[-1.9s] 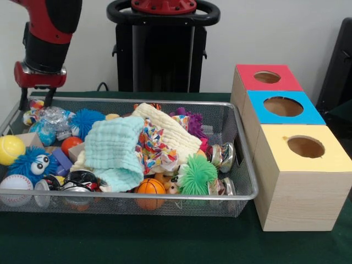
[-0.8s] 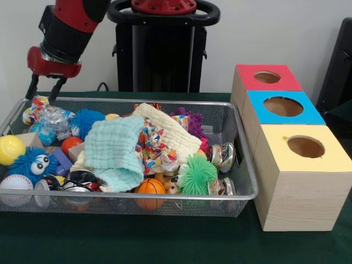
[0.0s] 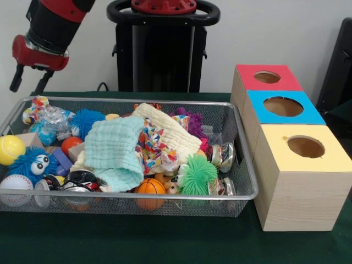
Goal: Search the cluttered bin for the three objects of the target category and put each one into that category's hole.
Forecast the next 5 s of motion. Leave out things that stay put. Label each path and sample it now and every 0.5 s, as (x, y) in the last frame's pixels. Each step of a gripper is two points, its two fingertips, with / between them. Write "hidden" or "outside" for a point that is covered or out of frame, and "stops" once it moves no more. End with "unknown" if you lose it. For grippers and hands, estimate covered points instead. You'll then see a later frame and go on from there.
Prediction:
crushed clear plastic bottle: (56, 121) (56, 121) (56, 121) (55, 123) (49, 132) (46, 137) (59, 127) (51, 134) stops
gripper: (32, 92)/(14, 90) (49, 108)/(31, 106) (55, 115)/(38, 114) (60, 129)/(43, 129) (72, 135)/(56, 135) (63, 129)/(46, 129) (44, 130)/(27, 128) (43, 139)/(27, 137) (37, 137)/(21, 135) (25, 121)/(6, 116) (35, 129)/(16, 125)

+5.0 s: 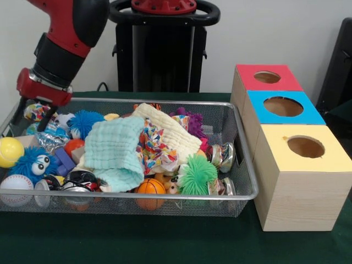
gripper: (35, 129)/(16, 125) (51, 133)/(33, 130) (57, 138)/(40, 136) (56, 142)/(37, 141) (57, 144)/(37, 143) (58, 144)/(39, 143) (61, 142)/(42, 142) (61, 141)/(42, 141) (60, 141)/(41, 142) (48, 141)/(46, 141) (45, 143)/(45, 143)

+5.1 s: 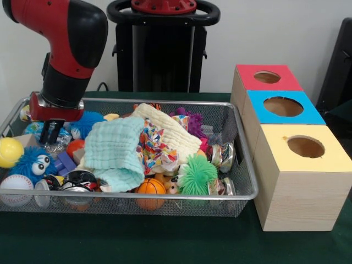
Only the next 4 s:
gripper: (44, 143)/(40, 143) (49, 143)/(31, 143) (52, 146)/(33, 146) (56, 147)/(36, 148) (57, 147)/(38, 149) (58, 147)/(39, 149) (59, 147)/(39, 149) (58, 147)/(39, 149) (54, 147)/(42, 148)

